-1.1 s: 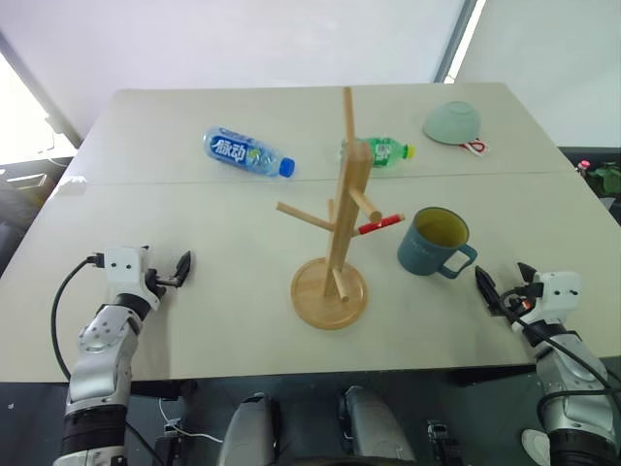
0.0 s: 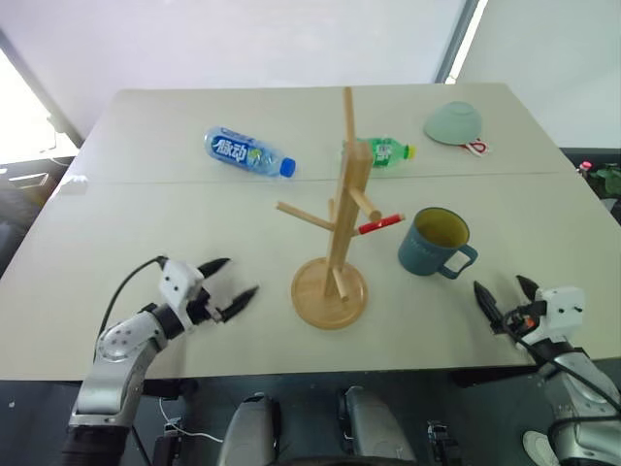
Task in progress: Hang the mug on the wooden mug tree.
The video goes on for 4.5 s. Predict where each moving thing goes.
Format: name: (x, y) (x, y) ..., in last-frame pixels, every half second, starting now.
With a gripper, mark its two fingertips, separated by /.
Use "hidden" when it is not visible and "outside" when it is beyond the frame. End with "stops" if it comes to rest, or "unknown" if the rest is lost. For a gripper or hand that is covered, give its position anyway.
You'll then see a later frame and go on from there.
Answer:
blue mug with yellow interior: (435, 242) (435, 242) (434, 241) (435, 248) (435, 263) (422, 263) (410, 253) (404, 254) (389, 256) (379, 259)
left gripper: (230, 259)/(258, 286) (279, 295)/(294, 344) (286, 298)/(300, 351) (287, 294)/(301, 345) (287, 286)/(302, 336) (284, 273)/(299, 321) (274, 253)/(291, 299) (276, 224)/(289, 276) (282, 225)/(296, 277) (257, 223)/(280, 262)
right gripper: (475, 282)/(516, 276) (441, 281)/(480, 270) (443, 261)/(480, 257) (454, 253)/(475, 249) (449, 240)/(456, 235) (418, 218)/(421, 212) (395, 204)/(396, 198) (383, 207)/(384, 200) (382, 216)/(384, 180) (410, 220)/(427, 175)

